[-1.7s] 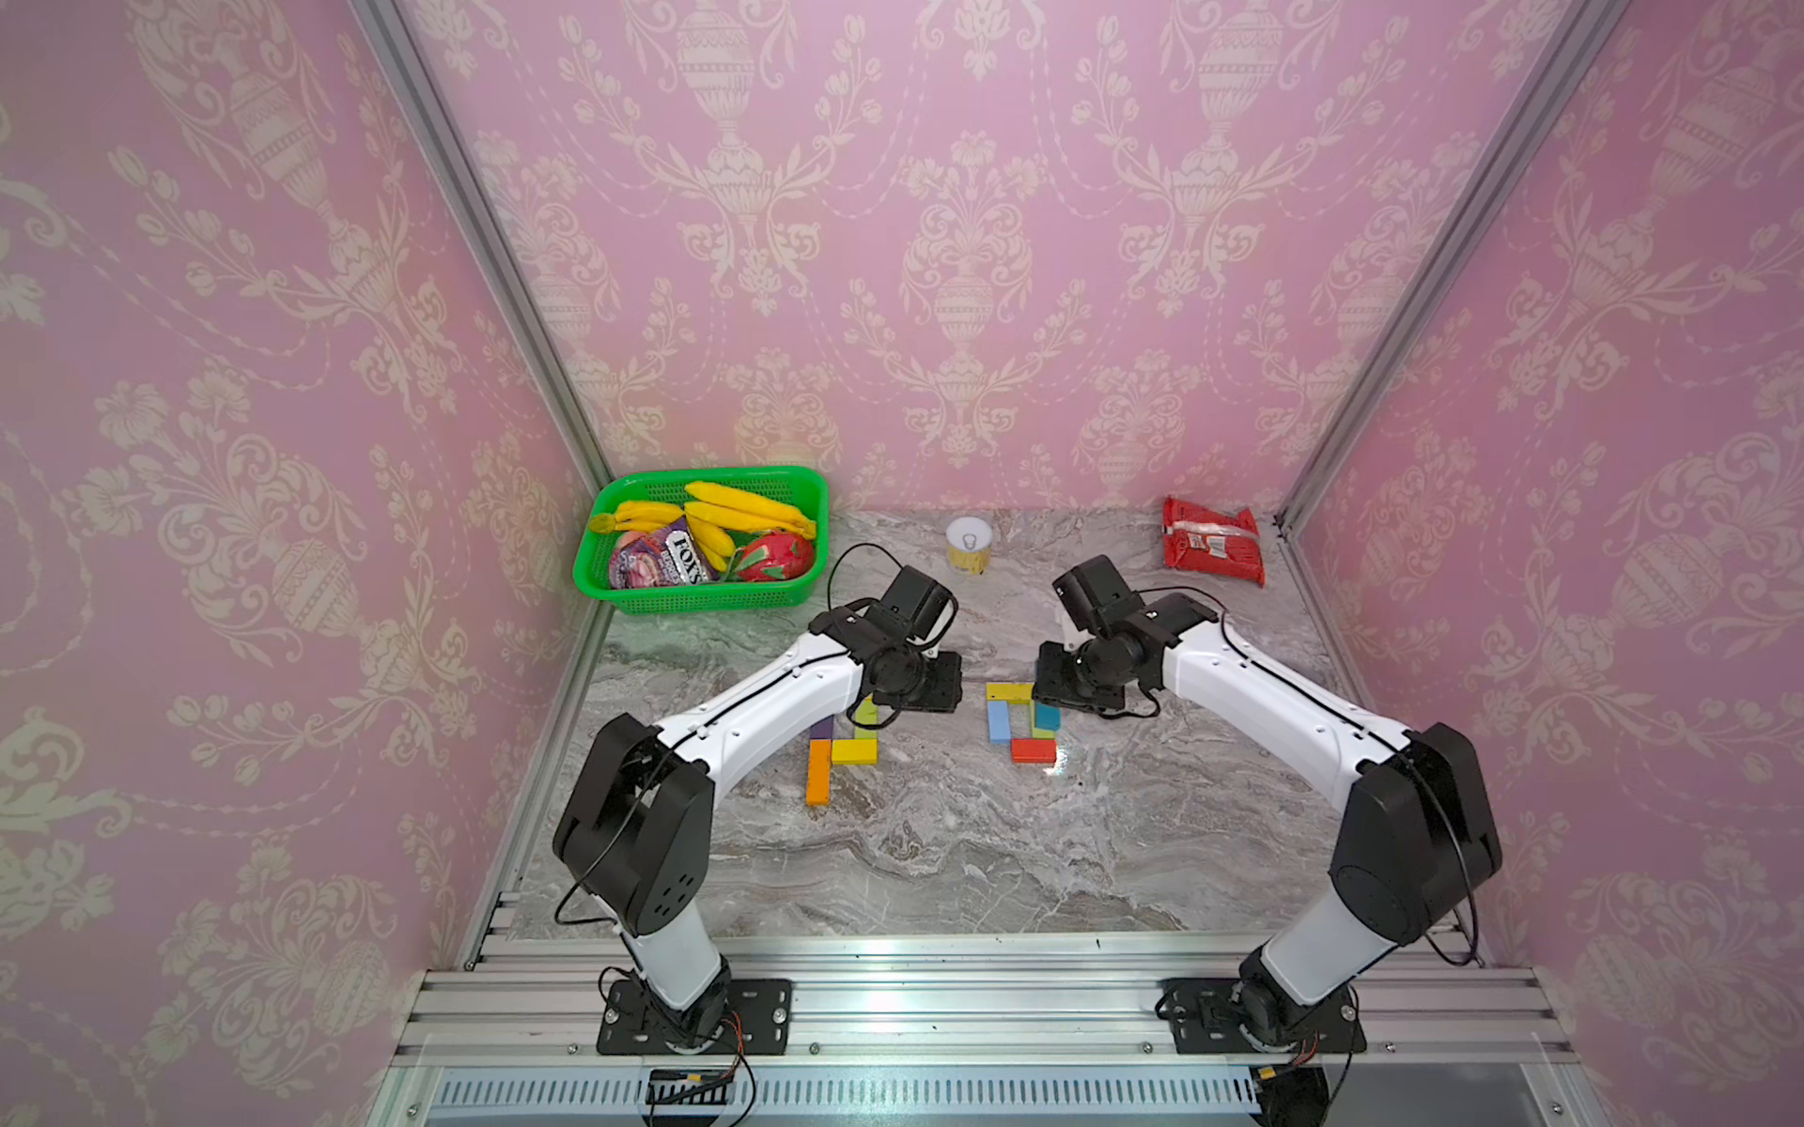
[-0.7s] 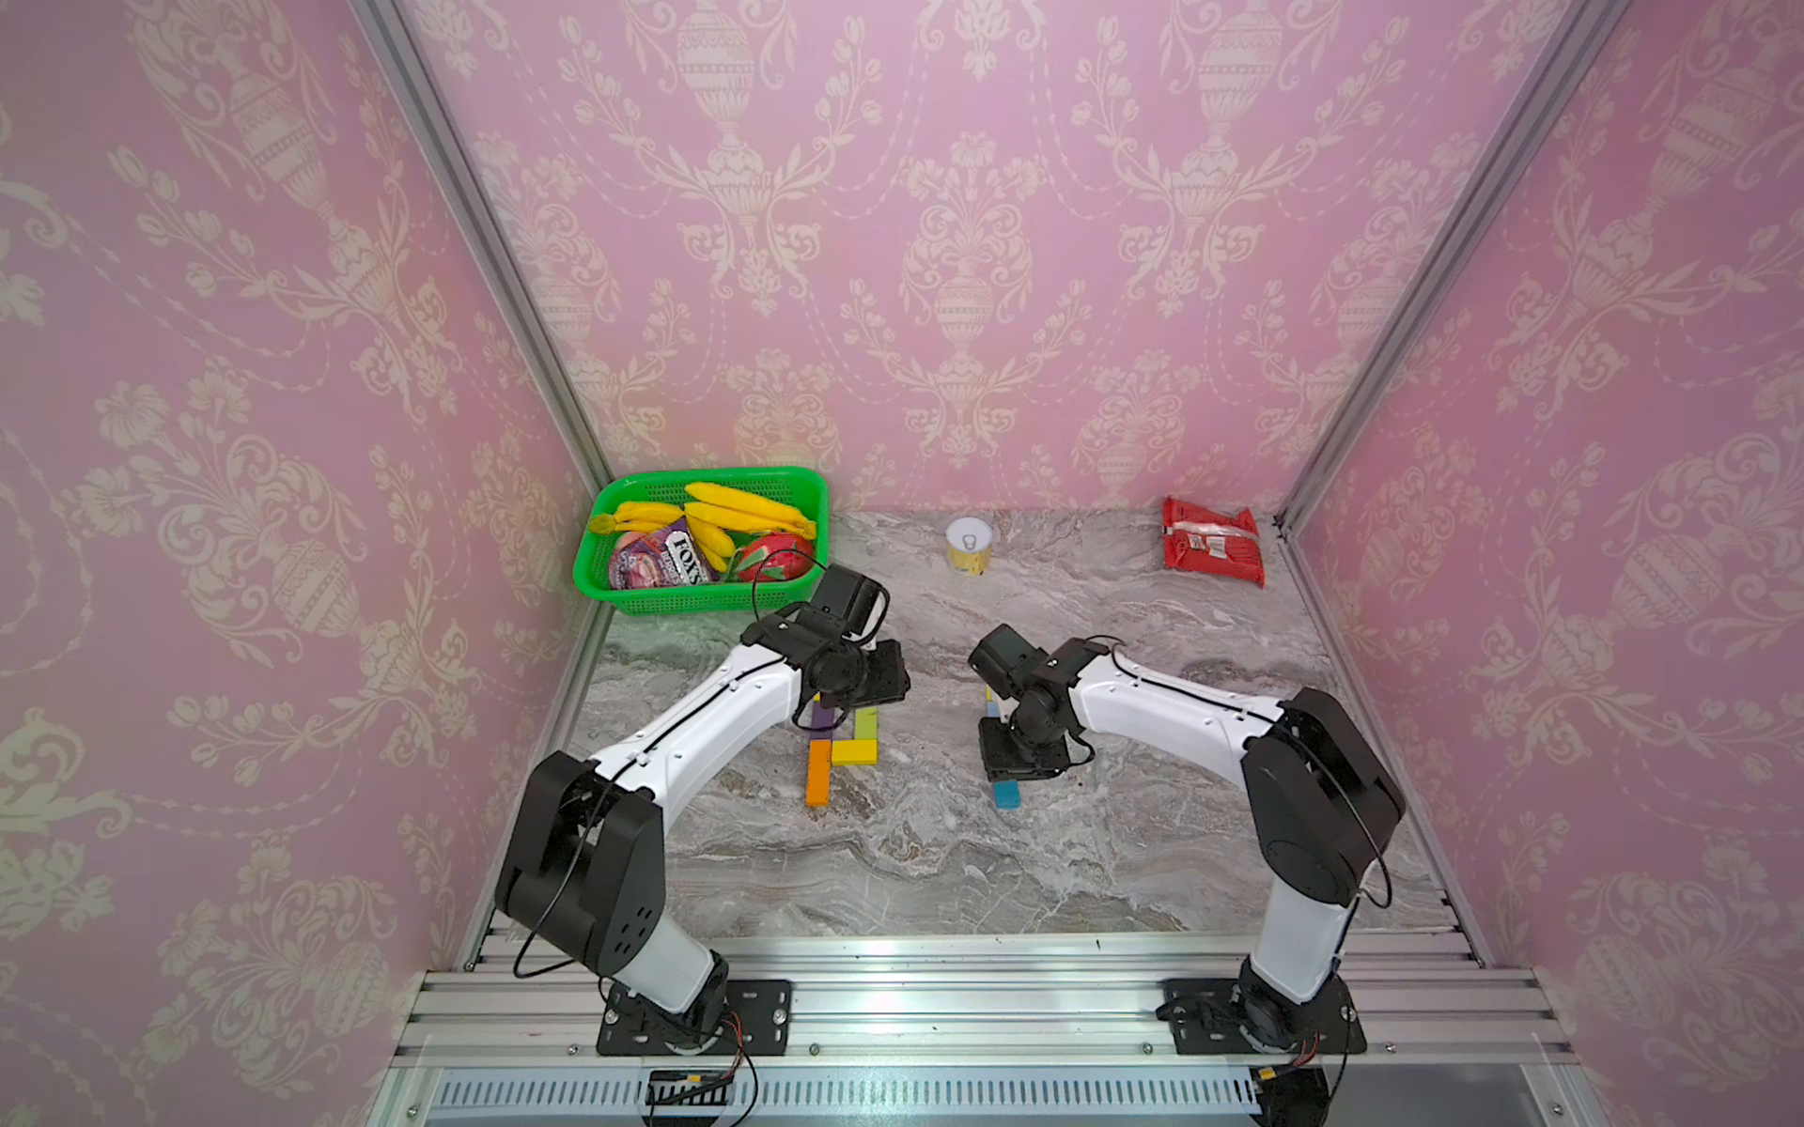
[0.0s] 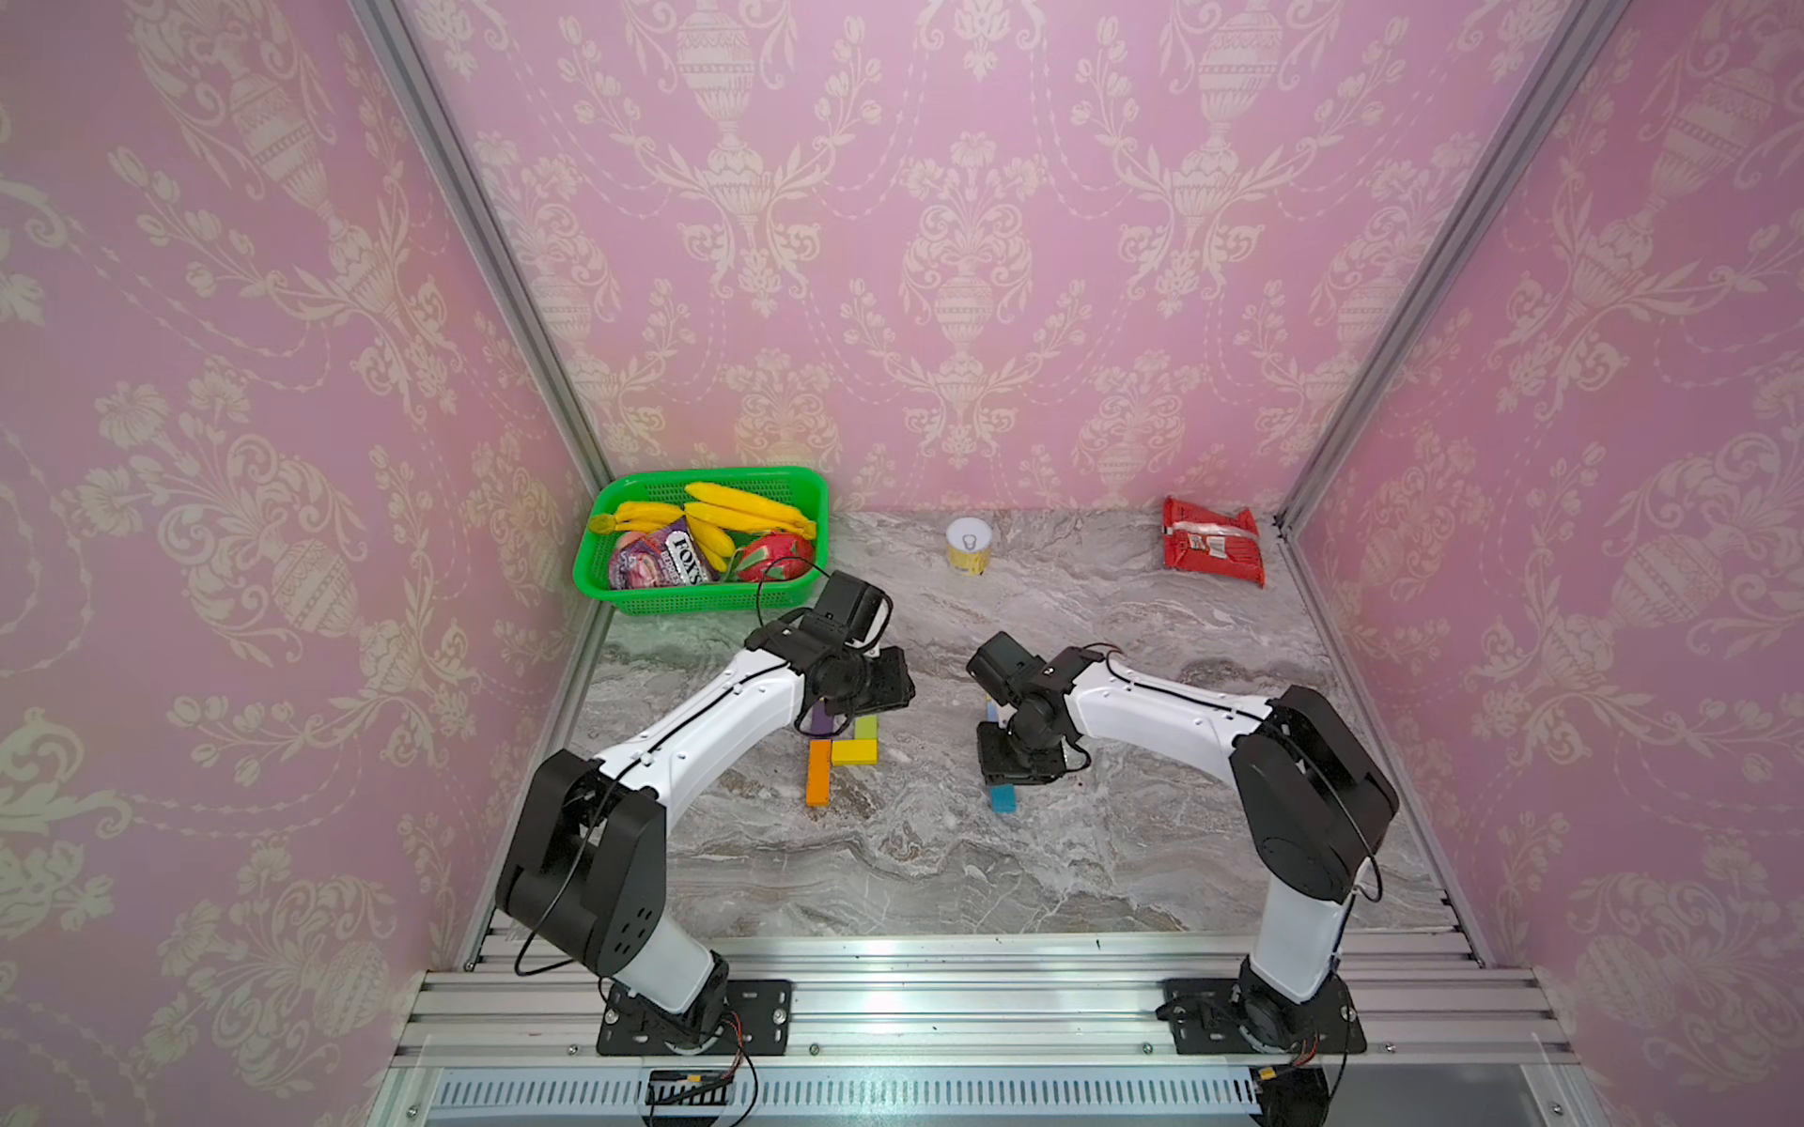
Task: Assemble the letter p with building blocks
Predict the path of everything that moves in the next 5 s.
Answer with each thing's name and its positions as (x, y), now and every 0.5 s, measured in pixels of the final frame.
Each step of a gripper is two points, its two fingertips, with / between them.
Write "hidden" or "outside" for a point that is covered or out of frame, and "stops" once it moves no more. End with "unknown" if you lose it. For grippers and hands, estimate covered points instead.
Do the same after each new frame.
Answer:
robot's left gripper: (888, 696)/(913, 692) (898, 702)/(923, 698) (932, 775)/(941, 775) (966, 776)/(967, 776) (976, 777)/(976, 777) (978, 783)/(978, 783) (984, 797)/(985, 797) (987, 791)/(988, 791) (987, 791)/(988, 791) (985, 792)/(986, 792) (976, 803)/(977, 802)
robot's right gripper: (989, 780)/(1009, 780) (982, 779)/(1015, 779) (1016, 778)/(1036, 779) (1036, 804)/(1040, 805) (1020, 800)/(1024, 801) (1015, 793)/(1019, 794) (1012, 784)/(1016, 786) (1013, 780)/(1016, 781) (1013, 780)/(1017, 781) (1018, 781)/(1021, 782) (1032, 800)/(1035, 801)

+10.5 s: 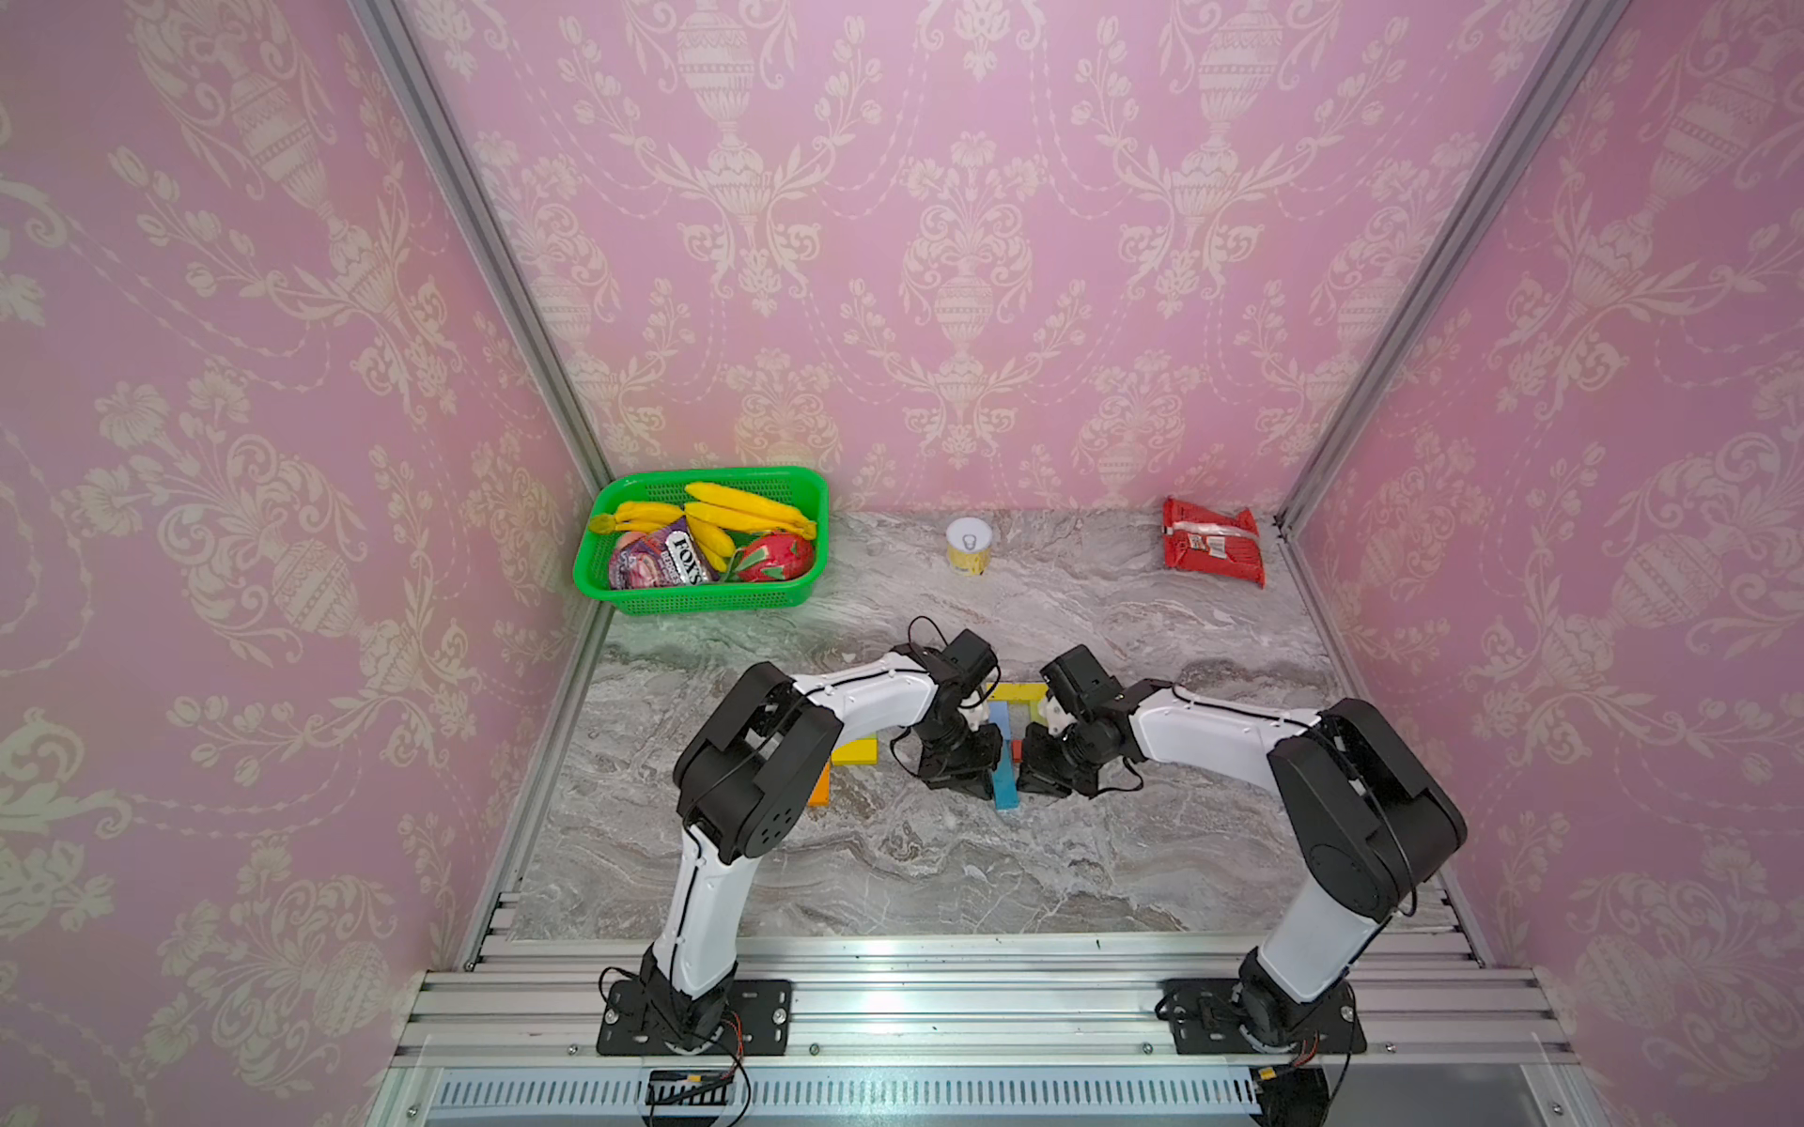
robot's left gripper: (989, 796)/(989, 796) (979, 781)/(979, 781) (978, 763)/(978, 763) (978, 763)/(979, 763) (981, 761)/(981, 761) (984, 759)/(984, 759) (986, 756)/(986, 756) (931, 681)/(955, 680) (698, 610)/(769, 593) (663, 663)/(732, 649) (687, 707)/(753, 699)
robot's right gripper: (1017, 786)/(1021, 787) (1023, 787)/(1027, 789) (1063, 761)/(1067, 762) (1089, 760)/(1093, 762) (1085, 760)/(1088, 762) (1084, 761)/(1087, 763) (1083, 763)/(1086, 764) (1090, 698)/(1135, 719) (1201, 609)/(1271, 636) (1193, 656)/(1263, 675) (1172, 681)/(1242, 690)

